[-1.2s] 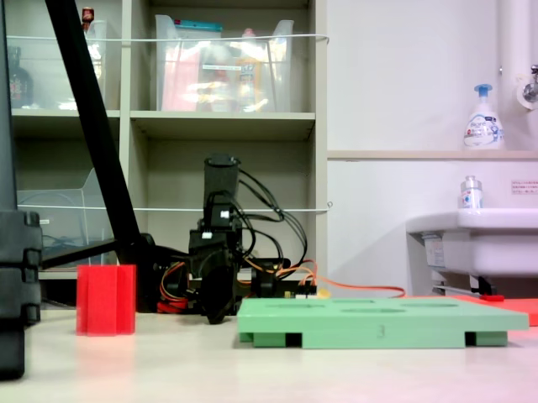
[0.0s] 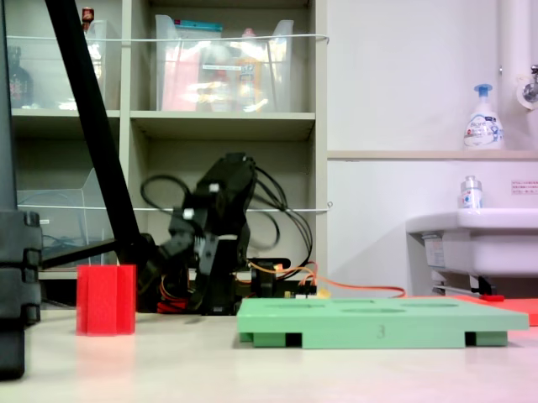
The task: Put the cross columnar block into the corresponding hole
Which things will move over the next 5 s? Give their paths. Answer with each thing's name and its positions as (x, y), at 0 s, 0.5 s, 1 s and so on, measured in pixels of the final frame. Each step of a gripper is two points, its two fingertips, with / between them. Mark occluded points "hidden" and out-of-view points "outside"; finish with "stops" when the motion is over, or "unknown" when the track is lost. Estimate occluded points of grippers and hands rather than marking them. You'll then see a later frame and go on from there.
red cross-shaped block: (106, 300) (106, 300) (106, 300) (106, 300) (110, 298) (149, 263) (242, 243) (294, 259) (300, 274) (302, 282) (298, 293)
black robot gripper: (140, 291)/(192, 309) (130, 194)/(191, 212) (75, 221)/(168, 265) (48, 271)/(150, 306) (69, 282)/(145, 300) (120, 244)/(188, 258) (215, 226)/(281, 234) (263, 244)/(330, 250) (272, 259)/(337, 266) (275, 265)/(340, 274) (256, 254)/(334, 277)

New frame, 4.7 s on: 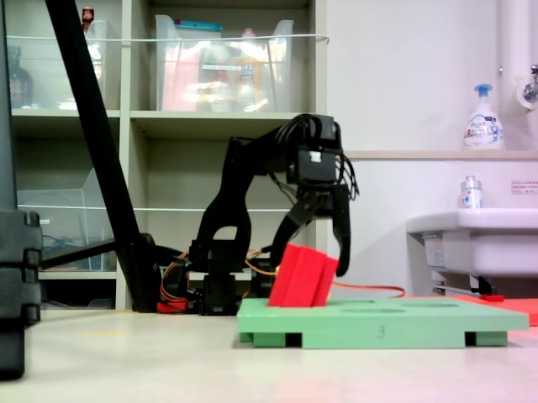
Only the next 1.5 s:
red cross-shaped block: (302, 283) (296, 299) stops
black robot gripper: (275, 266)/(340, 275) (243, 246)/(330, 279) (291, 123)/(300, 113) (175, 172)/(219, 221)

